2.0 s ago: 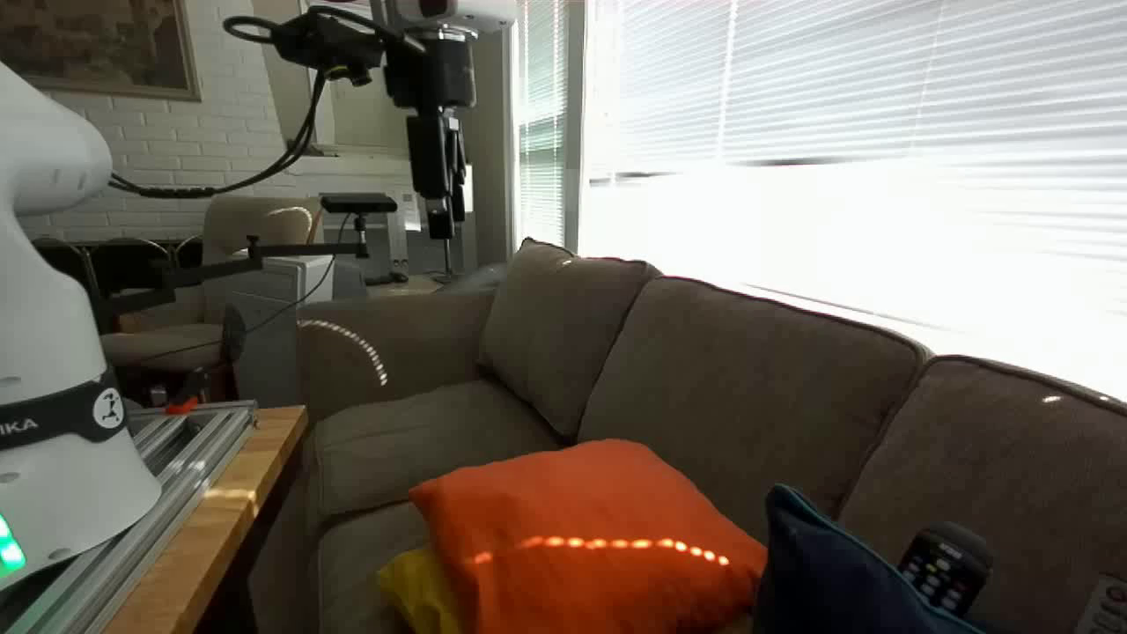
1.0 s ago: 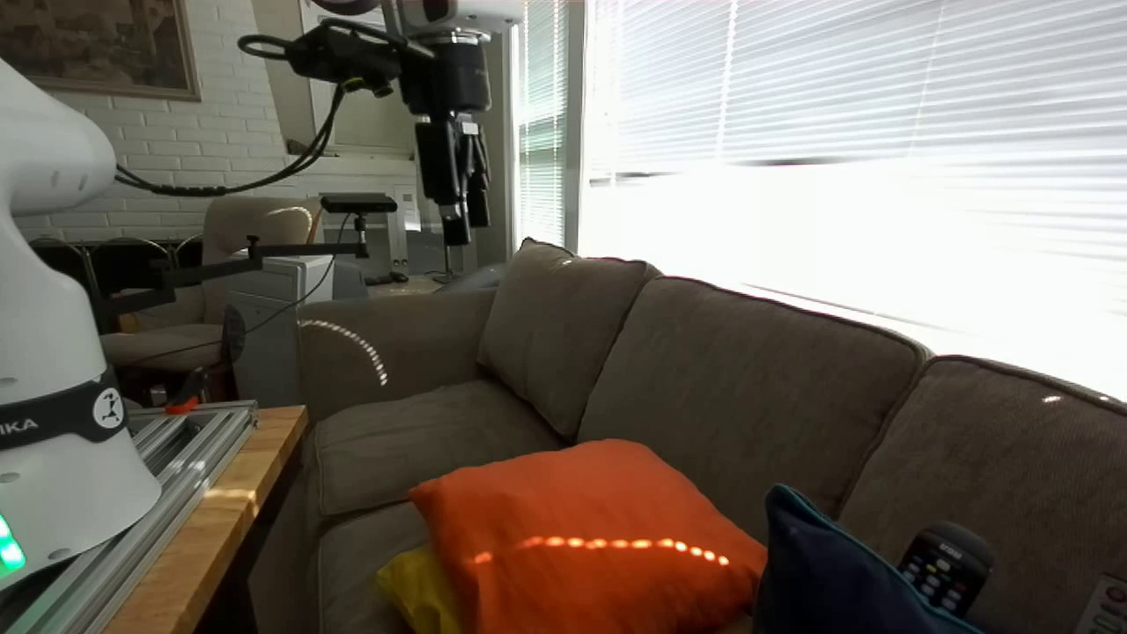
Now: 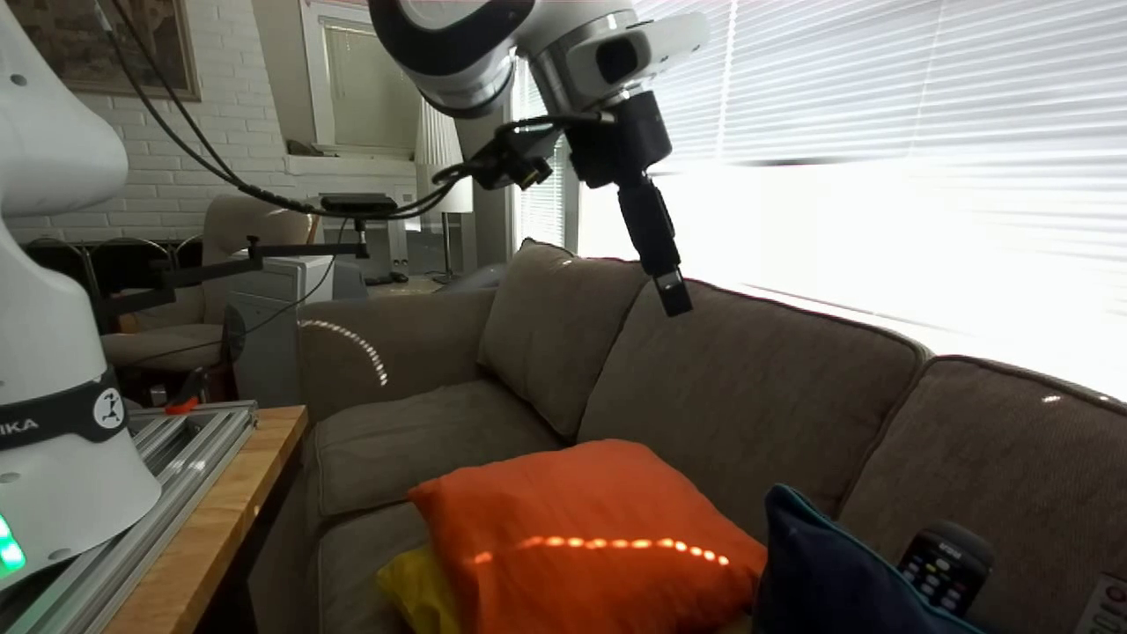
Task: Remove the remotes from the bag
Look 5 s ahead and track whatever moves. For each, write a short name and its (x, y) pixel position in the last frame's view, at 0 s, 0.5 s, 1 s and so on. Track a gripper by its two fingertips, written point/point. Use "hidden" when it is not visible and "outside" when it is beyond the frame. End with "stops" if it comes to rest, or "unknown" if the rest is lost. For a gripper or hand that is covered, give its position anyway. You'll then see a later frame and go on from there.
gripper: (681, 309)/(673, 282) (690, 317)/(680, 289) (751, 342)/(716, 315) (844, 382)/(783, 350) (969, 448)/(879, 402) (987, 457)/(893, 409) (1017, 514)/(913, 456) (995, 529)/(893, 472) (1022, 553)/(907, 496) (1012, 576)/(897, 516) (998, 596)/(896, 540)

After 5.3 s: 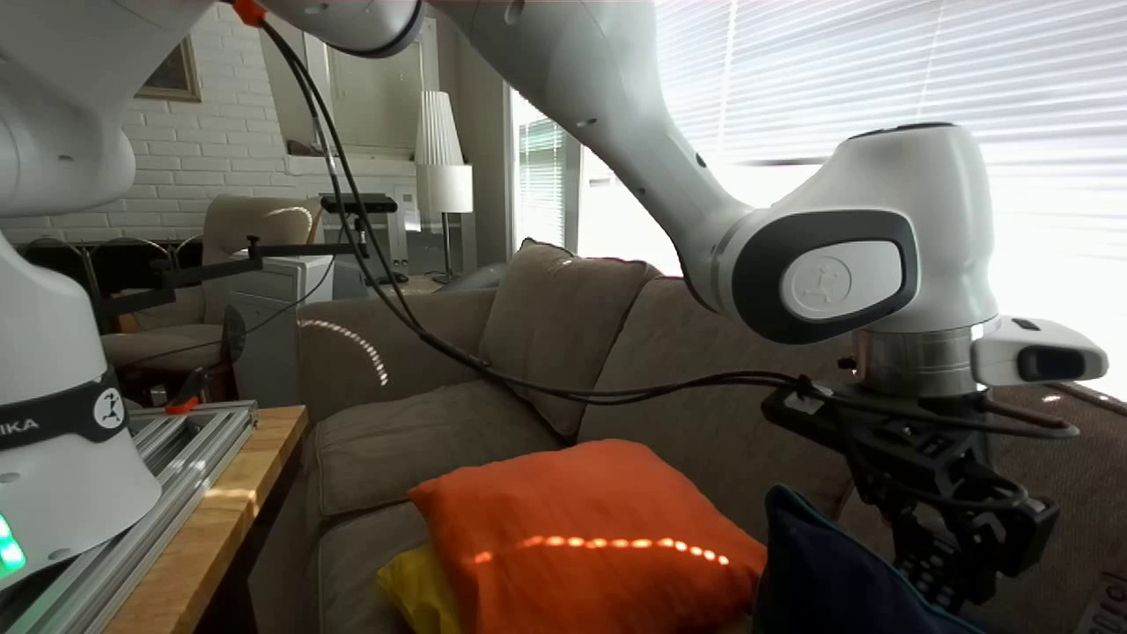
black remote control: (910, 623) (893, 547) (876, 470) (829, 421) (724, 425) (632, 434) (610, 459) (618, 463) (626, 470) (607, 479) (593, 488)
gripper: (981, 597)/(912, 558) (982, 589)/(918, 553) (1004, 462)/(938, 441) (871, 325)/(824, 317) (744, 334)/(704, 328) (659, 375)/(622, 373) (614, 398)/(579, 404) (604, 399)/(575, 416) (603, 406)/(576, 426) (586, 418)/(557, 435) (578, 414)/(542, 434)

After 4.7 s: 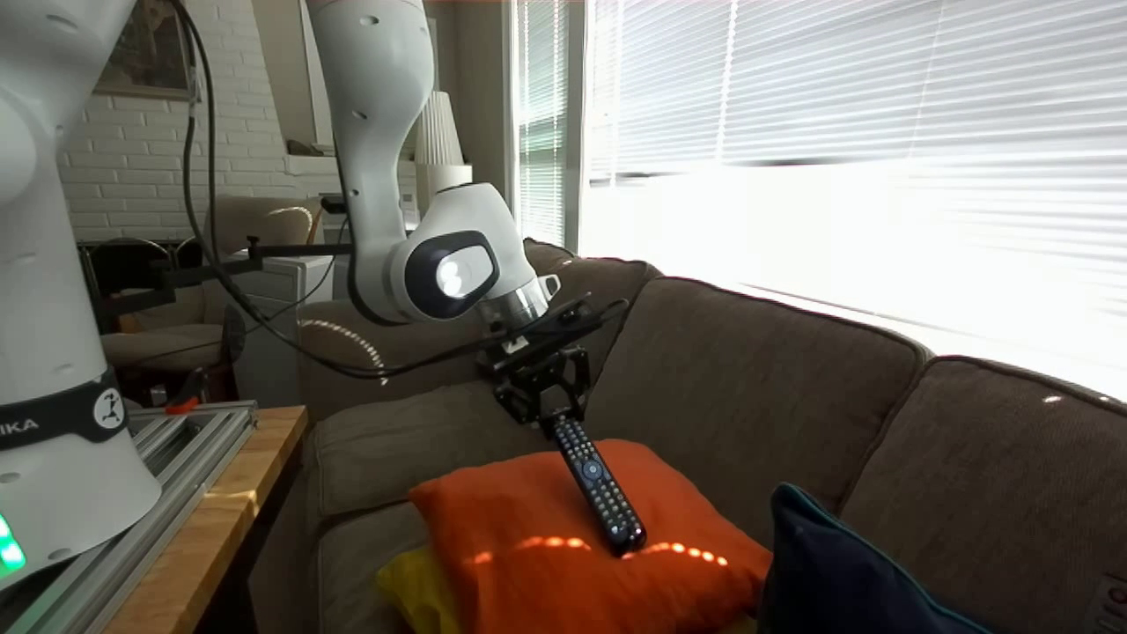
gripper: (578, 418)/(549, 434) (582, 408)/(533, 433) (596, 391)/(537, 403) (732, 349)/(654, 353) (884, 372)/(782, 362) (934, 398)/(824, 380) (1109, 447)/(960, 422) outside/(1059, 528) outside/(1098, 598) outside/(1108, 603) outside/(1098, 614)

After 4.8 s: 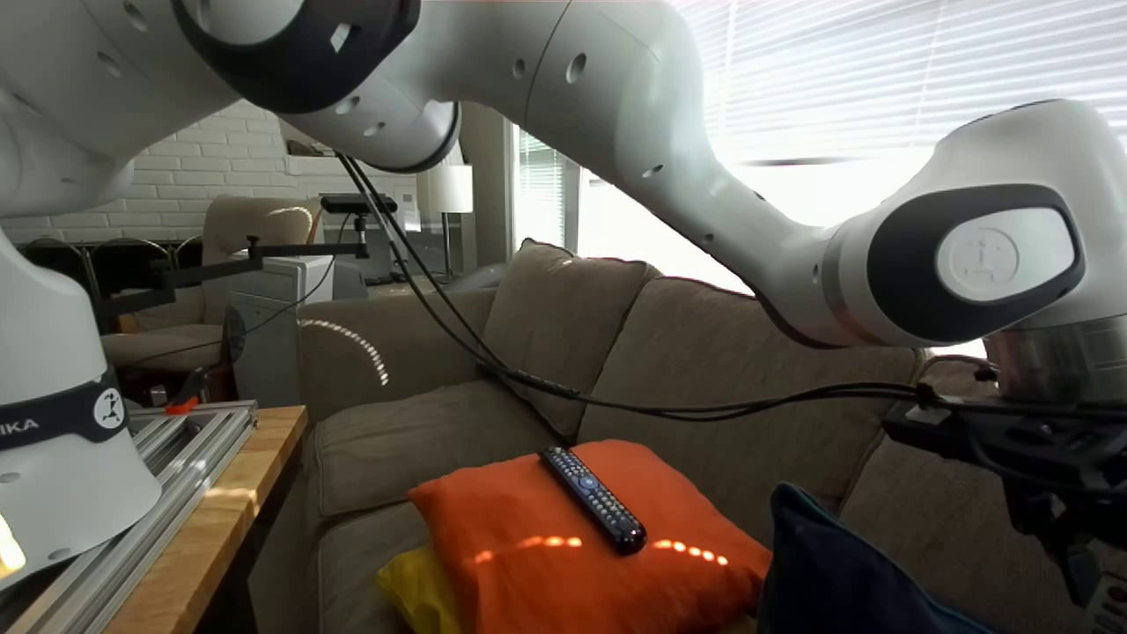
silver remote control: (1102, 625) (1096, 627) (1090, 629) (1090, 626) (1095, 613) (1040, 492) (963, 410) (860, 394) (796, 408) (731, 421) (693, 436)
gripper: outside/(1100, 606) outside outside outside outside outside/(1102, 432) (994, 342)/(974, 342) (885, 353)/(870, 353) (809, 377)/(795, 377) (745, 386)/(733, 385) (716, 400)/(704, 399)

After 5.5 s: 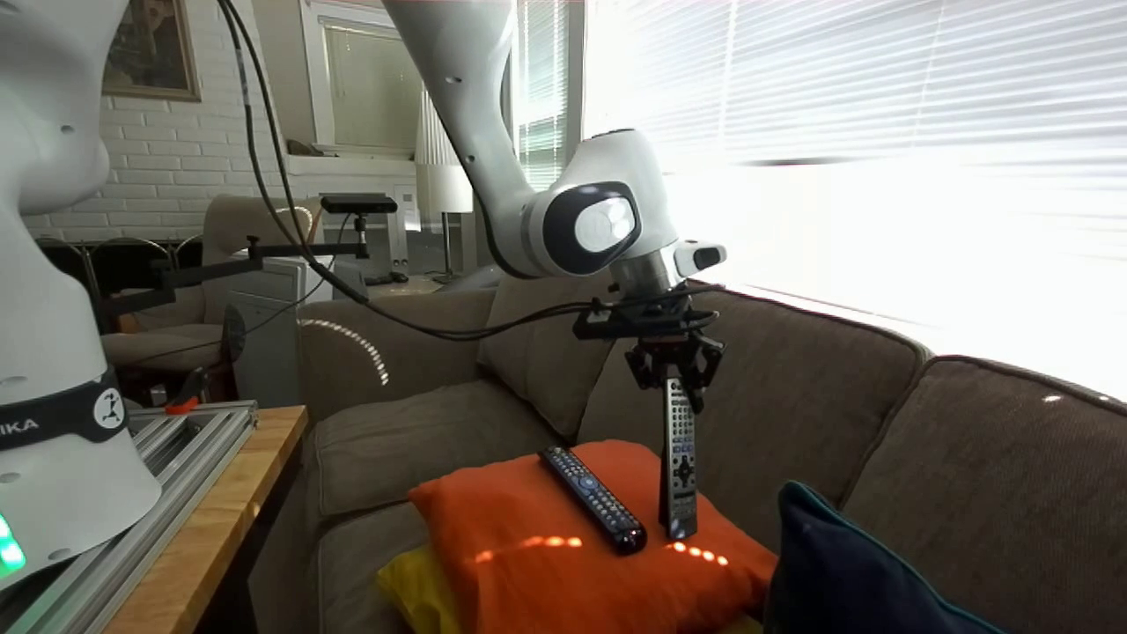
silver remote control: (678, 453) (672, 457) (666, 461) (659, 473) (652, 474) (649, 475) (640, 481) (629, 489) stops
gripper: (697, 409)/(686, 409) (689, 414)/(677, 414) (680, 413)/(669, 413) (678, 407)/(649, 408) (684, 396)/(630, 399) (681, 395)/(628, 398) (645, 411)/(598, 403) (639, 394)/(599, 376) (630, 377)/(586, 357) (624, 324)/(576, 299) (627, 316)/(580, 288)

